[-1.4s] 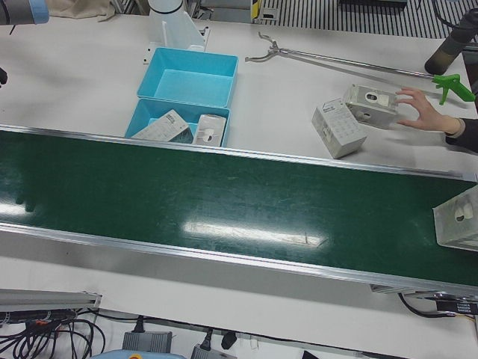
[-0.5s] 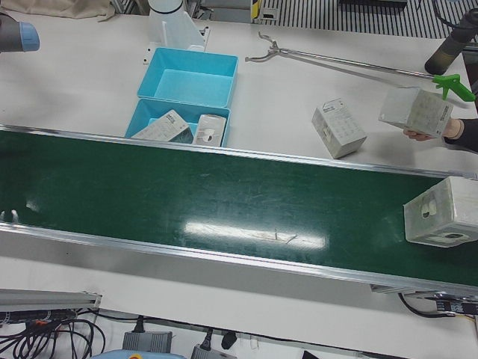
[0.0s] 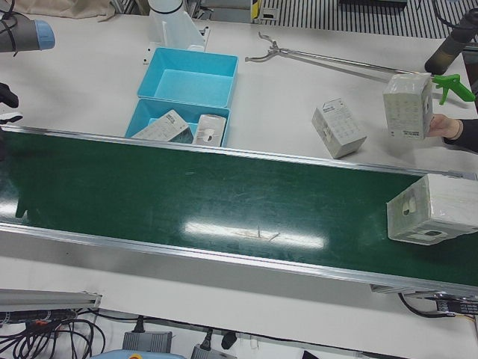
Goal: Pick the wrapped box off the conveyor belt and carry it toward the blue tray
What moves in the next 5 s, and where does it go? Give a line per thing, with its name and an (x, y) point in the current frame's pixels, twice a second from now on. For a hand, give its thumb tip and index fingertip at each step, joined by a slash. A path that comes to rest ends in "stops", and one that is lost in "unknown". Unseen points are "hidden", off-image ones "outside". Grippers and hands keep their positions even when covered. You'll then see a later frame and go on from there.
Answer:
large plastic-wrapped white box: (432, 209) (415, 207) (397, 205) (379, 203) (360, 201) (341, 199) (322, 196) (303, 194) (284, 192) (265, 190) (245, 188)
small plastic-wrapped white box: (409, 105) (406, 114) (404, 123) (401, 132) stops
left five-fingered robot hand: (22, 116)/(0, 172) (31, 109)/(7, 164) (40, 101)/(15, 156) (49, 94)/(22, 147) outside outside outside outside (10, 119)/(0, 174) (12, 117)/(0, 172) (14, 114)/(0, 170)
human hand on the right: (427, 114)/(415, 130) (425, 119)/(413, 134) (422, 123)/(411, 139) (420, 127)/(409, 143) (419, 132)/(410, 126) (418, 136)/(410, 108) stops

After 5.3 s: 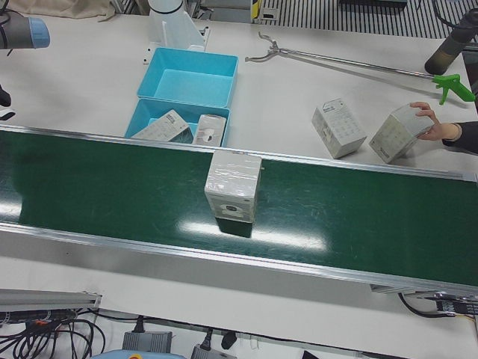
large plastic-wrapped white box: (234, 186) (215, 184) (196, 182) (178, 180) (160, 178) (144, 176) (127, 174) (111, 172) (94, 170) (78, 168) (62, 166)
left five-fingered robot hand: (15, 113)/(0, 168) (19, 114)/(0, 169) (23, 115)/(0, 170) (22, 116)/(0, 171) (22, 117)/(0, 172) (23, 118)/(0, 173) (23, 119)/(0, 174) stops

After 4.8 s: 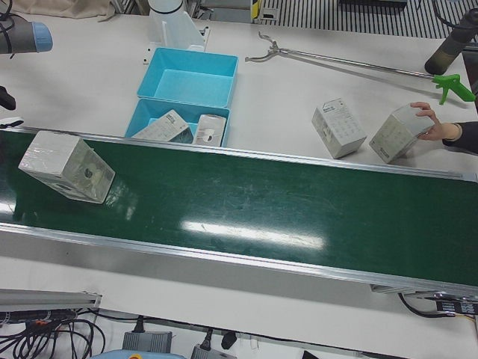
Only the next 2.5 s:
large plastic-wrapped white box: (68, 167) (52, 165) (36, 163) (29, 153) (27, 138) (25, 123)
left five-fingered robot hand: (23, 122)/(0, 177) (24, 122)/(0, 176) (24, 122)/(0, 175) (26, 118)/(6, 168) (27, 111)/(16, 157) (29, 104)/(26, 146)

